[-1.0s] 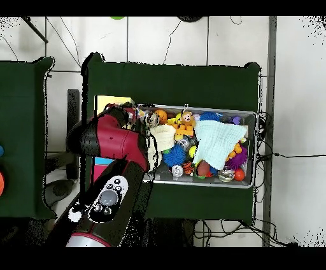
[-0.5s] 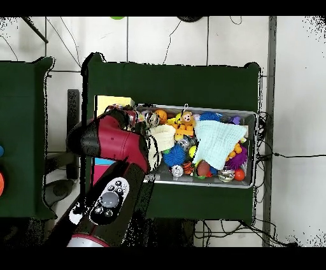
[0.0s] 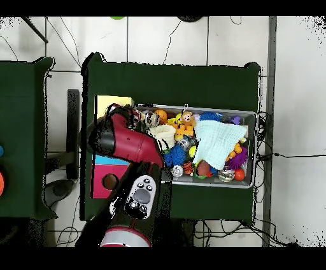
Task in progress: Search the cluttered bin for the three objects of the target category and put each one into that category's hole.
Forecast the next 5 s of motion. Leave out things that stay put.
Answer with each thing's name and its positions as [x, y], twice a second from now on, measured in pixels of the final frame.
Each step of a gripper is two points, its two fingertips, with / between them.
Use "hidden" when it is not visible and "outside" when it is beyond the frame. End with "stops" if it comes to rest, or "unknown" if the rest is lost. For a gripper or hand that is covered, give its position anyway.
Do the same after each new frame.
gripper: [132, 106]/[132, 106] [132, 106]/[132, 106] [130, 105]/[130, 105] [122, 108]/[122, 108] [108, 114]/[108, 114] [111, 114]/[111, 114] [113, 114]/[113, 114] [114, 113]/[114, 113] [117, 112]/[117, 112] [117, 109]/[117, 109] [115, 110]/[115, 110]

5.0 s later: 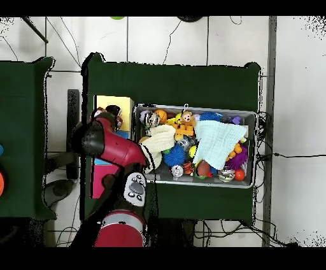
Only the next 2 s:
gripper: [115, 110]/[115, 110] [113, 114]/[113, 114] [112, 114]/[112, 114] [109, 115]/[109, 115] [106, 111]/[106, 111]

